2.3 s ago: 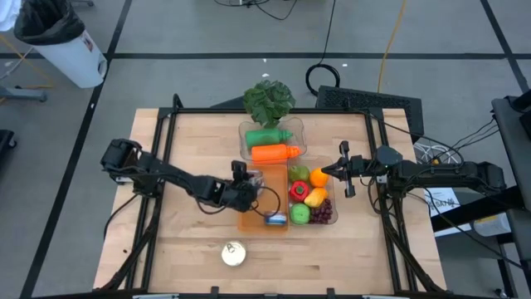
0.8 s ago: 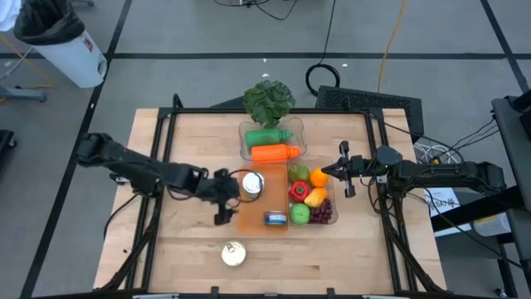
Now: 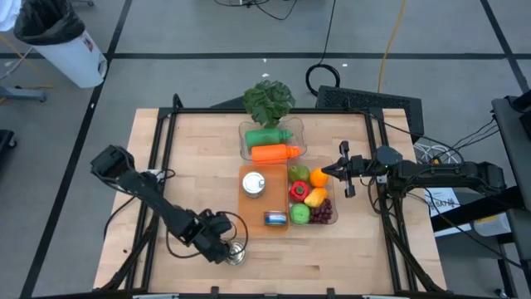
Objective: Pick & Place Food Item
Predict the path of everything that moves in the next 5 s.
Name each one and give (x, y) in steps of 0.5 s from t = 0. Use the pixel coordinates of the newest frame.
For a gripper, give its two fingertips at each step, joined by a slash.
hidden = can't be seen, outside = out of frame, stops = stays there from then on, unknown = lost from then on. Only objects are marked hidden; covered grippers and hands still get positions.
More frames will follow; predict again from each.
blue-labelled tuna can: (234, 253) (232, 245) (226, 240) (225, 238) (225, 238) (225, 238) (226, 238) (225, 226) (224, 213) (227, 210) (221, 202)
robot's left gripper: (223, 230)/(231, 248) (216, 220)/(227, 236) (208, 215)/(220, 231) (210, 213)/(221, 229) (212, 211)/(223, 227) (216, 213)/(227, 229) (215, 211)/(225, 227) (210, 204)/(221, 218) (201, 198)/(215, 211) (213, 206)/(226, 218) (216, 212)/(232, 218)

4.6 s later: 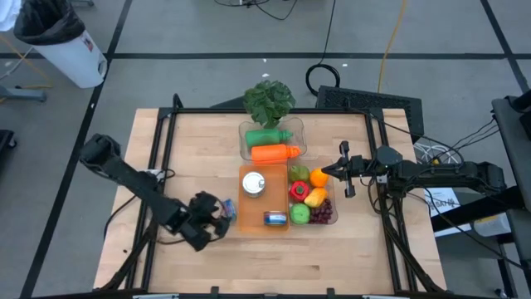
blue-labelled tuna can: (228, 210) (219, 200) (219, 194) (219, 194) (219, 194) (220, 194) (222, 194) (221, 193) (219, 191) (219, 192) (229, 190)
robot's left gripper: (219, 209)/(232, 219) (213, 213)/(229, 219) (214, 204)/(231, 208) (213, 193)/(230, 198) (209, 186)/(227, 186) (210, 181)/(227, 181) (216, 193)/(227, 194) (216, 193)/(227, 194) (213, 192)/(224, 193) (214, 195)/(225, 197) (221, 190)/(230, 195)

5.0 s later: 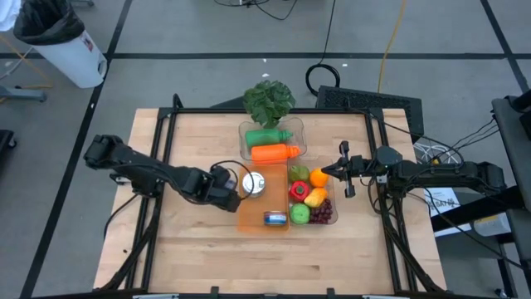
blue-labelled tuna can: (229, 190) (241, 196) (253, 202) (260, 205) stops
robot's left gripper: (221, 190)/(230, 195) (246, 197)/(246, 209) (254, 198)/(250, 207) (261, 200)/(255, 214) (257, 202)/(254, 219) (240, 188)/(236, 208) (211, 162)/(211, 180) (200, 155)/(201, 174) (205, 163)/(206, 180) (203, 157)/(207, 174) (203, 157)/(207, 173)
robot's right gripper: (321, 170)/(321, 170) (321, 170)/(321, 170) (321, 170)/(321, 170) (321, 170)/(321, 170) (321, 170)/(321, 170) (321, 170)/(321, 170) (321, 170)/(321, 170) (321, 170)/(321, 170) (321, 170)/(321, 170) (323, 162)/(323, 162) (334, 169)/(334, 169)

